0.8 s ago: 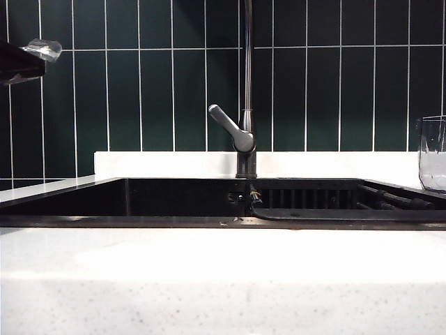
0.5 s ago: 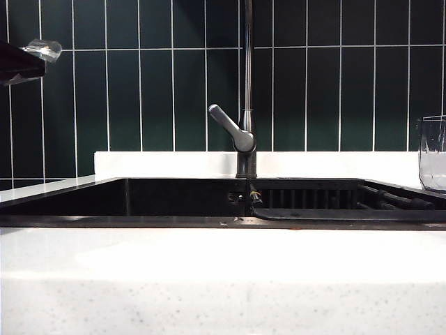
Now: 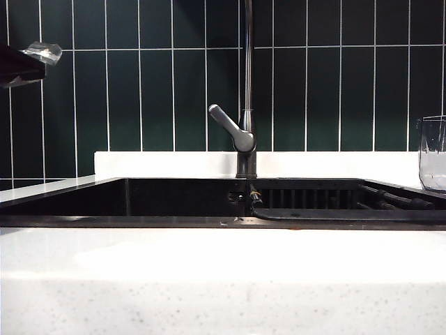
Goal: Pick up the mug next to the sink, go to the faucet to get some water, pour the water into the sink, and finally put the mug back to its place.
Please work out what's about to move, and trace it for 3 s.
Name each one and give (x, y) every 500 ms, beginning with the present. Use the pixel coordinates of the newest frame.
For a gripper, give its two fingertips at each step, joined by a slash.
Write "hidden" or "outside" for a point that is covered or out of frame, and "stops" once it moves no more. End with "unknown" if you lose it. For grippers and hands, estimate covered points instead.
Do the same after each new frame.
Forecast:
robot's left gripper: (33, 56)/(35, 54) (27, 62)/(29, 61) outside outside outside outside outside

